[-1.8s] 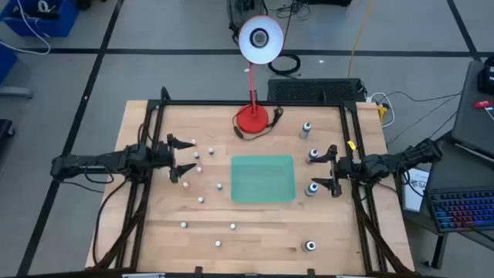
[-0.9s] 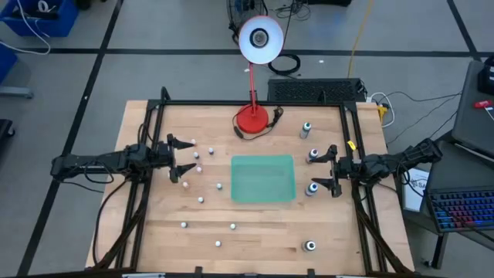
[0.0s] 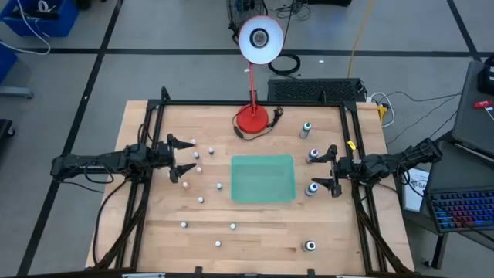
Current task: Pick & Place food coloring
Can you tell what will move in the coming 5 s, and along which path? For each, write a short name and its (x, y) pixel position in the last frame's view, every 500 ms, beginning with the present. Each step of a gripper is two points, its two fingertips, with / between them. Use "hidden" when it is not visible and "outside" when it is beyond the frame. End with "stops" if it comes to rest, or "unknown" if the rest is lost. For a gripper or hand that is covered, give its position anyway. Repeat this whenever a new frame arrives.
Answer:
robot's left gripper: (195, 145)/(198, 164) (195, 145)/(198, 164) (195, 145)/(198, 164) (195, 145)/(198, 164) (195, 145)/(198, 164) (195, 145)/(198, 164) (195, 145)/(198, 164) (195, 145)/(198, 164) (195, 145)/(198, 164) (194, 142)/(196, 157) (182, 131)/(193, 138)

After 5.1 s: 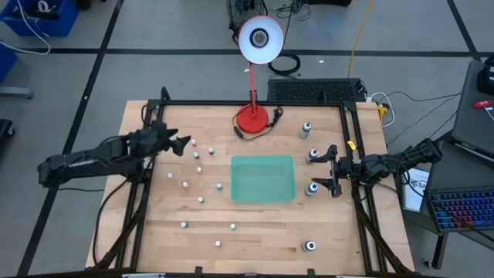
robot's left gripper: (180, 129)/(193, 136) (189, 133)/(201, 143) (186, 136)/(199, 147) (186, 137)/(198, 148) (188, 135)/(200, 147) (192, 139)/(200, 147) (194, 141)/(198, 145) (193, 143)/(195, 145) (215, 135)/(216, 138) (258, 158)/(257, 162) (261, 172)/(260, 175)

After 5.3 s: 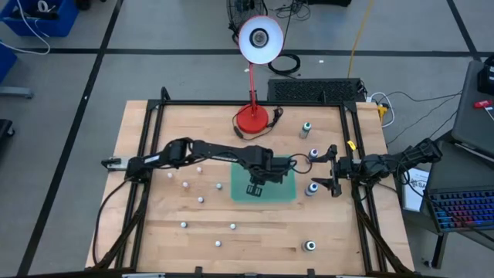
robot's left gripper: (261, 175)/(260, 178) (261, 174)/(259, 182) (244, 152)/(243, 163) (214, 141)/(216, 149) (211, 147)/(212, 156) (212, 149)/(213, 157) (211, 148)/(212, 156) (212, 148)/(213, 156) (210, 150)/(211, 153) (243, 142)/(242, 145) (254, 172)/(253, 174)

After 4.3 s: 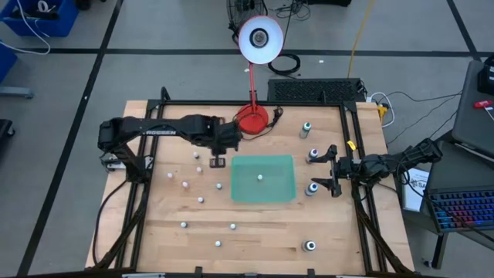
robot's left gripper: (225, 144)/(225, 147) (255, 156)/(253, 159) (256, 175)/(255, 177) (255, 171)/(253, 176) (251, 161)/(247, 173) (219, 145)/(221, 157) (194, 148)/(202, 156) (192, 151)/(200, 159) (194, 151)/(202, 159) (193, 152)/(198, 157) (203, 151)/(204, 153)

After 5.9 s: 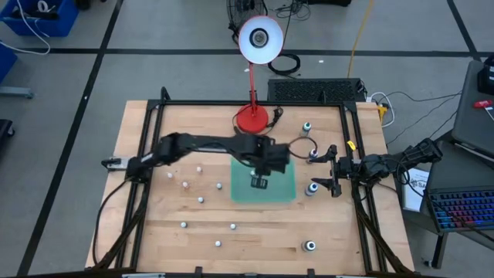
robot's left gripper: (270, 165)/(269, 168) (269, 173)/(269, 176) (268, 176)/(268, 178) (273, 169)/(271, 179) (240, 156)/(240, 166) (209, 163)/(213, 171) (200, 164)/(204, 172) (195, 163)/(200, 170) (196, 168)/(201, 175) stops

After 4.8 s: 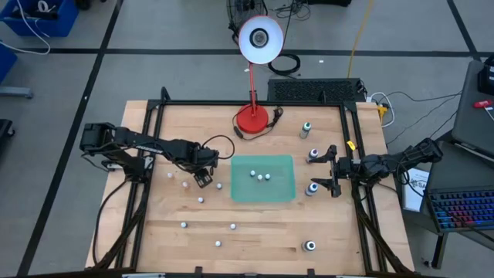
robot's left gripper: (199, 167)/(203, 174) (199, 168)/(202, 172) (211, 166)/(212, 169) (250, 161)/(250, 164) (259, 162)/(258, 165) (259, 167)/(259, 169) (259, 168)/(258, 171) (263, 160)/(261, 171) (223, 148)/(225, 161) (172, 165)/(184, 170) (171, 171)/(182, 175)

